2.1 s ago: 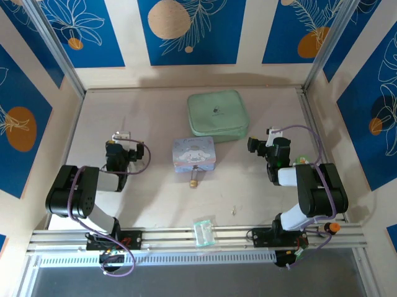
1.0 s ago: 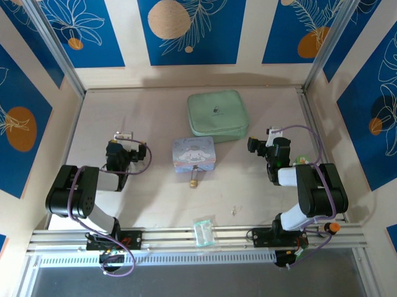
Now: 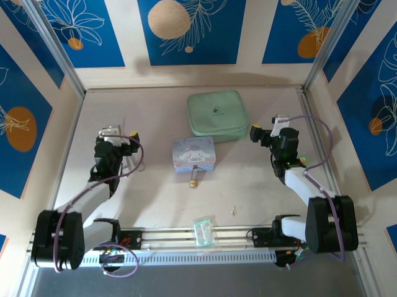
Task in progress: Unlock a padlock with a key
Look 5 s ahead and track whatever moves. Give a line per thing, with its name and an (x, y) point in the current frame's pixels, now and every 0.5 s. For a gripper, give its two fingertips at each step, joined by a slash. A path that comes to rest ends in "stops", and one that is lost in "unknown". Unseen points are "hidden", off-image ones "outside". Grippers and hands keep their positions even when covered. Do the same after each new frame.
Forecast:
left gripper: (102, 135)/(134, 132) (117, 148)/(145, 138) (149, 168)/(175, 160) (171, 178)/(195, 172) (177, 178)/(201, 172) (177, 177)/(201, 171) (178, 177)/(198, 171) (190, 175)/(196, 173) (196, 174)/(200, 173) (201, 177)/(204, 176) (200, 178)/(203, 177)
right gripper: (255, 124)/(286, 131) (252, 137)/(280, 147) (238, 170)/(265, 174) (228, 196)/(251, 195) (228, 207)/(243, 205) (231, 212)/(238, 210) (231, 210)/(235, 209) (225, 203)/(229, 201) (218, 191)/(221, 188) (213, 188)/(215, 185) (210, 185)/(212, 182)

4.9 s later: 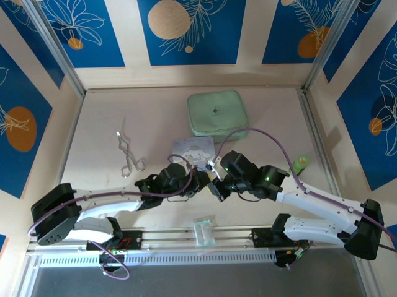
small metal key: hidden (202, 180) (194, 167) (192, 161) (190, 160) (195, 163) (196, 165) (197, 163) (199, 156) (202, 148) (202, 147)
left gripper: (200, 179)/(203, 178) (199, 176)/(202, 175) (194, 155)/(197, 157) (193, 150)/(195, 152) (192, 148)/(194, 150) (191, 150)/(194, 152) (195, 153)/(198, 157) (197, 154)/(201, 159) (196, 149)/(200, 156) (198, 143)/(202, 147) (200, 140)/(203, 145)
right gripper: (212, 186)/(213, 183) (205, 181)/(205, 179) (195, 169)/(195, 166) (192, 163)/(193, 161) (191, 162)/(192, 160) (197, 165)/(197, 162) (197, 167)/(197, 165) (198, 167)/(198, 163) (203, 162)/(201, 155) (204, 156)/(203, 147) (202, 153)/(202, 147)

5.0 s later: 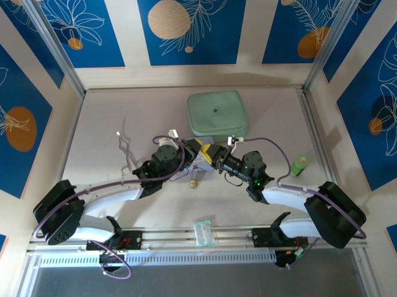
small metal key: (202, 147) (202, 145) (203, 147) (204, 147) (205, 147) (205, 147) (204, 147) (204, 148) (204, 148) (209, 157) (214, 166)
left gripper: (200, 140)/(203, 145) (200, 139)/(203, 144) (201, 140)/(204, 144) (202, 139)/(205, 144) (203, 140)/(205, 145) (203, 140)/(205, 145) (202, 139)/(205, 144) (203, 140)/(206, 144) (204, 141)/(207, 145) (191, 153)/(202, 153) (178, 165)/(198, 161)
right gripper: (202, 153)/(202, 147) (202, 152)/(202, 146) (202, 153)/(201, 148) (206, 153)/(205, 147) (207, 153)/(207, 146) (205, 152)/(205, 145) (204, 152)/(203, 146) (205, 153)/(204, 148) (205, 154)/(205, 149) (210, 161)/(210, 158) (215, 169)/(216, 166)

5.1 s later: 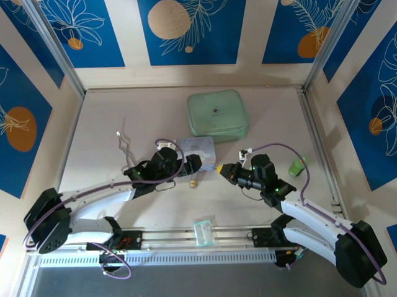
small metal key: (215, 168) (215, 172) (215, 174) (215, 177) (215, 179) (215, 180) (214, 181) (211, 179) (209, 175) (208, 173) (207, 172)
brass padlock: (194, 178) (194, 178) hidden hidden hidden hidden (197, 176) (198, 174) (200, 169) stops
left gripper: (175, 168)/(197, 162) (181, 179)/(200, 175) (185, 183)/(198, 180) (188, 183)/(198, 182) (190, 184)/(197, 182) (190, 183)/(198, 182) (195, 183)/(201, 179) (198, 179)/(203, 175) (200, 174)/(204, 170) (200, 172)/(205, 167) (201, 172)/(205, 166)
right gripper: (216, 170)/(217, 168) (216, 174)/(217, 171) (216, 176)/(217, 173) (216, 178)/(217, 176) (216, 180)/(217, 178) (216, 182)/(217, 179) (215, 183)/(215, 180) (212, 181)/(212, 178) (211, 178)/(211, 175) (209, 175)/(210, 172) (209, 176)/(209, 171)

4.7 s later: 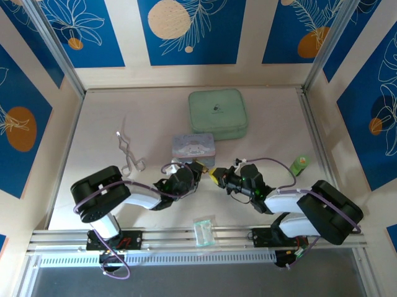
small metal key: (207, 172) (208, 172) (209, 175) (207, 180) (203, 183) (201, 184) (199, 184) (198, 184) (198, 183) (199, 183) (199, 187)
brass padlock: (200, 168) (201, 168) (202, 170) (200, 174) (197, 177) (195, 179) stops
lavender cartoon tin box: (194, 151) (194, 151) (196, 152) (195, 156) (194, 158) (193, 159) stops
left gripper: (200, 172)/(205, 166) (201, 172)/(206, 166) (203, 174)/(207, 169) (200, 179)/(205, 175) (197, 182)/(202, 178) (195, 184)/(200, 180) (193, 184)/(198, 180) (192, 184)/(197, 179) (192, 183)/(197, 179) (192, 183)/(197, 179) (192, 186)/(197, 182)
right gripper: (208, 174)/(209, 171) (210, 178)/(209, 171) (219, 180)/(213, 168) (222, 181)/(226, 173) (214, 185)/(225, 179) (204, 191)/(213, 181) (200, 189)/(205, 184) (198, 186)/(201, 183) (199, 185)/(201, 182) (203, 185)/(202, 181) (206, 181)/(207, 177)

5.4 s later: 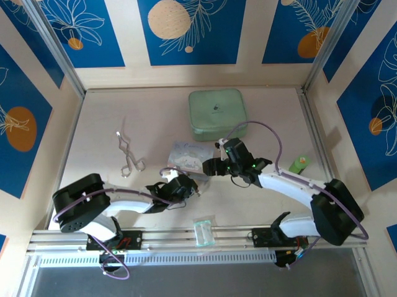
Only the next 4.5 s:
small metal key: (198, 193) hidden hidden hidden hidden hidden hidden (188, 197) hidden hidden
left gripper: (191, 190)/(198, 187) (193, 189)/(199, 186) (195, 188)/(201, 186) (197, 188)/(203, 186) (200, 190)/(207, 189) (203, 193)/(211, 193) (193, 184)/(205, 184) (162, 158)/(181, 157) (158, 153)/(179, 152) (161, 152)/(181, 153)
right gripper: (205, 169)/(214, 167) (204, 167)/(212, 166) (203, 165)/(211, 164) (202, 164)/(210, 163) (205, 166)/(213, 165) (207, 167)/(216, 166) (208, 173)/(218, 172) (204, 186)/(221, 184) (194, 191)/(210, 190) (184, 194)/(198, 192)

